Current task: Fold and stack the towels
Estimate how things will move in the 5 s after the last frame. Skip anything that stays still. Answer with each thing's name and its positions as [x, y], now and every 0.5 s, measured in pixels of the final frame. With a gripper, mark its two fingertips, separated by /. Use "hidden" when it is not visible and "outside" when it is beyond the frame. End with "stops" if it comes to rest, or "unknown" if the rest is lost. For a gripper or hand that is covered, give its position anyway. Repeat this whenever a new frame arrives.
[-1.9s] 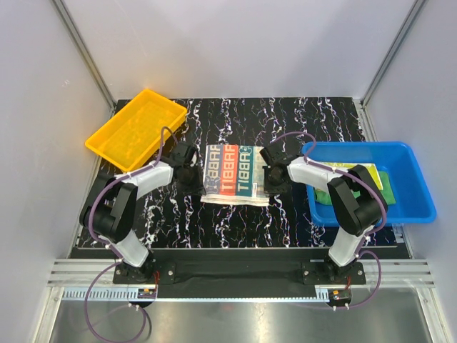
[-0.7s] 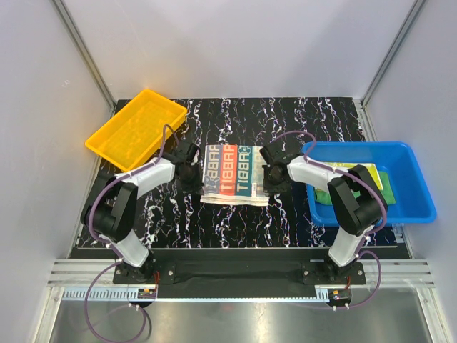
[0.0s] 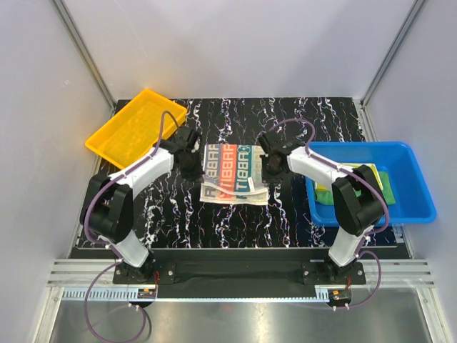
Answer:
robot's left gripper: [202, 181]/[202, 181] [199, 199]/[199, 199] [199, 202]/[199, 202] [203, 169]/[212, 168] [210, 152]/[217, 150] [207, 155]/[214, 154] [207, 155]/[214, 154] [206, 155]/[213, 154] [202, 153]/[210, 152] stops
robot's right gripper: [267, 185]/[267, 185] [269, 199]/[269, 199] [267, 202]/[267, 202] [264, 182]/[265, 183] [264, 150]/[264, 150] [269, 149]/[269, 149] [262, 150]/[262, 150] [265, 153]/[265, 153] [261, 152]/[265, 152] [261, 147]/[266, 146] [267, 153]/[270, 152]

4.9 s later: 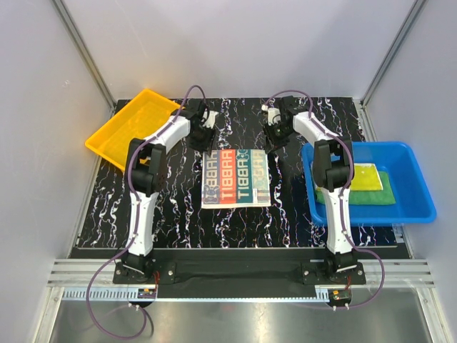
striped towel with RABBIT lettering: [236, 179] [236, 179] [236, 179] [235, 178] [236, 175] [238, 172] [239, 173] [240, 184] [242, 187] stops
robot's left gripper: [203, 152]/[210, 154] [204, 153]/[210, 155] [204, 152]/[213, 155] [208, 152]/[208, 152] [208, 152]/[208, 152] [207, 146]/[207, 146] [209, 154]/[209, 154] [209, 170]/[209, 170] [212, 195]/[214, 196] [209, 193]/[216, 195] [187, 188]/[195, 187]
robot's right gripper: [266, 153]/[270, 152] [264, 153]/[267, 152] [266, 153]/[266, 153] [267, 153]/[267, 153] [267, 148]/[267, 148] [269, 136]/[269, 136] [274, 143]/[274, 143] [276, 165]/[276, 165] [277, 180]/[278, 180] [265, 179]/[271, 177] [255, 193]/[259, 193]

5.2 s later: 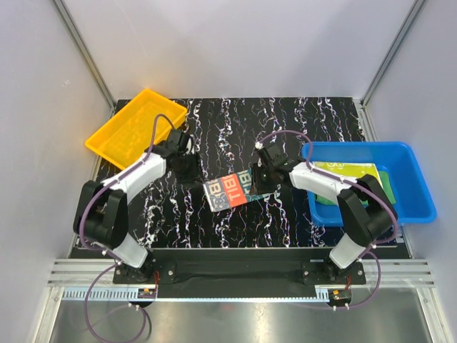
striped towel with RABBIT lettering: [241, 189] [240, 189] [235, 191] [234, 191] [232, 192] [239, 194] [262, 188] [304, 171] [331, 170] [346, 174] [348, 176]
robot's left gripper: [195, 183]/[204, 182] [216, 202]/[224, 200] [194, 190]/[202, 187] [203, 199]/[211, 196] [195, 196]/[205, 193] [176, 161]/[189, 158] [178, 167]/[192, 165] [184, 168]/[196, 167] [184, 165]/[197, 164] stops
robot's right gripper: [251, 193]/[257, 193] [270, 186]/[271, 186] [261, 196]/[267, 195] [261, 192]/[273, 192] [259, 193]/[263, 193] [266, 199]/[266, 199] [281, 185]/[281, 185] [335, 165]/[335, 165] [370, 169]/[370, 169] [379, 168]/[379, 168] [363, 151]/[389, 158]

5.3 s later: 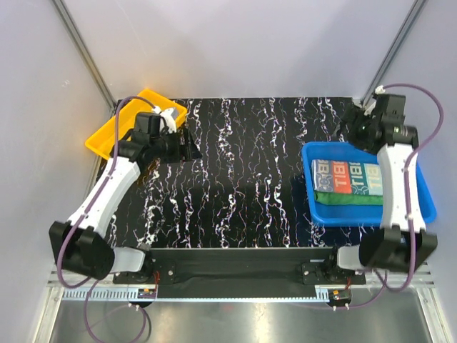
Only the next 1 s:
robot's left gripper: [183, 158]/[201, 156] [176, 135]/[196, 141] [176, 137]/[196, 143]
robot's right gripper: [332, 134]/[354, 145] [314, 142]/[332, 150] [310, 145]/[328, 150]

